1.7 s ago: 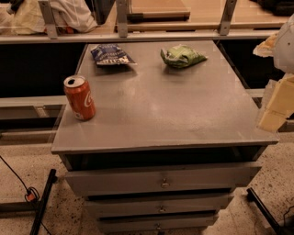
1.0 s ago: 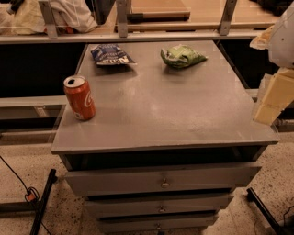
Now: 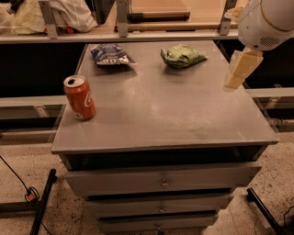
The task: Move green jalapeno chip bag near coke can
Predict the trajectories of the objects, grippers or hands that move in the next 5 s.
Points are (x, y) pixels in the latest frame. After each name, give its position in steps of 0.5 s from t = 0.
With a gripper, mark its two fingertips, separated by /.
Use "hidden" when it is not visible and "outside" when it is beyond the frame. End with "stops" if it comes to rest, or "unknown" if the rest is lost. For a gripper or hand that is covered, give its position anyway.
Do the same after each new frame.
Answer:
robot gripper: (228, 89)/(225, 15) (225, 86)/(223, 11) (222, 84)/(222, 7) (217, 70)/(222, 0) (207, 65)/(215, 0) (197, 65)/(208, 2) (191, 69)/(202, 9) (187, 72)/(199, 14) (183, 75)/(193, 20) (180, 75)/(188, 27) (178, 70)/(184, 37)

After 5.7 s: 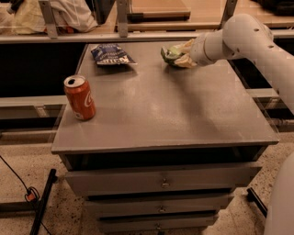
green jalapeno chip bag: (182, 57) (182, 56) (181, 54) (177, 50) (169, 44) (161, 44) (153, 49) (144, 56) (137, 63) (130, 66) (127, 73)
robot gripper: (174, 62)/(179, 49) (173, 58)/(175, 50) (171, 51)/(173, 45) (167, 42)/(169, 37) (160, 35)/(161, 30) (152, 36)/(153, 30) (144, 41)/(145, 34) (135, 47)/(136, 41) (127, 54)/(128, 47) (122, 57)/(123, 50) (119, 64)/(120, 48)

